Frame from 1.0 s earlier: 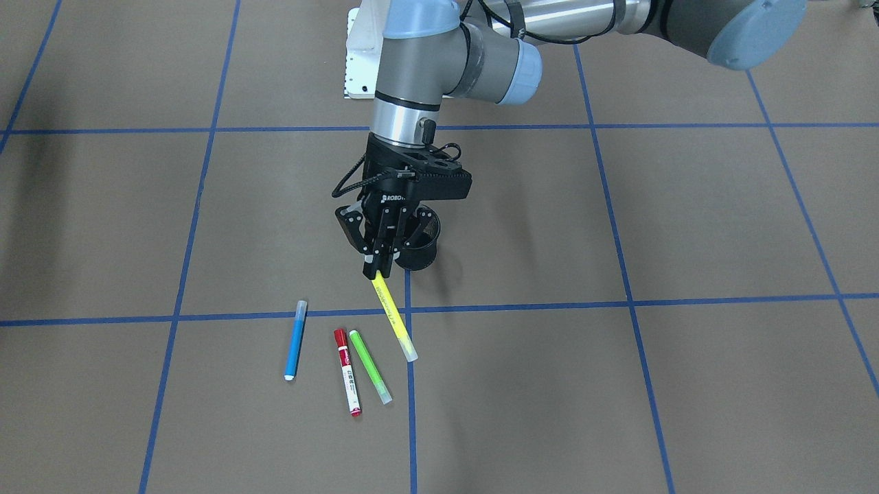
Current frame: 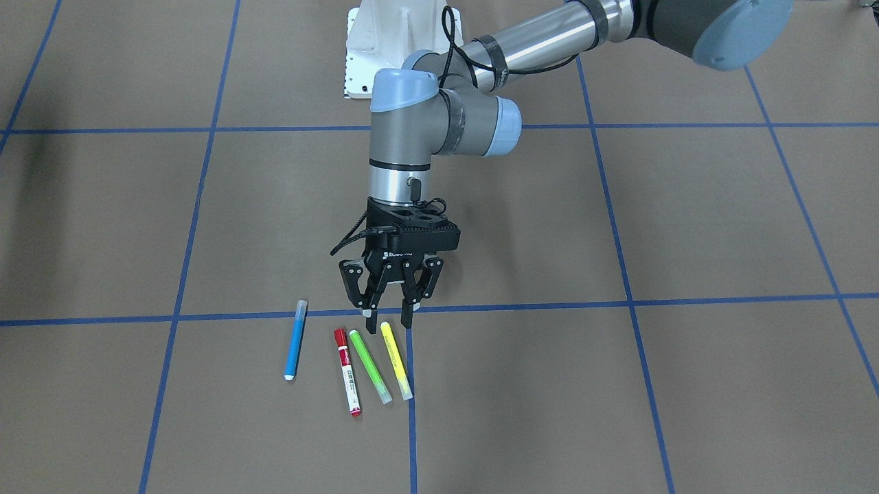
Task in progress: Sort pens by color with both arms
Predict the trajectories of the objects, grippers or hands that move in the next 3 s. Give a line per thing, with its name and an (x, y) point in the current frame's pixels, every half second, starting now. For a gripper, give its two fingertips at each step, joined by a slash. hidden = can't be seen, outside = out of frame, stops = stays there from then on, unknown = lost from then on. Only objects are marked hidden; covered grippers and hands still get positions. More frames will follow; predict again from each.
robot's left gripper: (403, 329)/(375, 333) (435, 311)/(373, 313) (569, 264)/(504, 268) (735, 223)/(670, 226) (876, 249)/(808, 247) outside outside

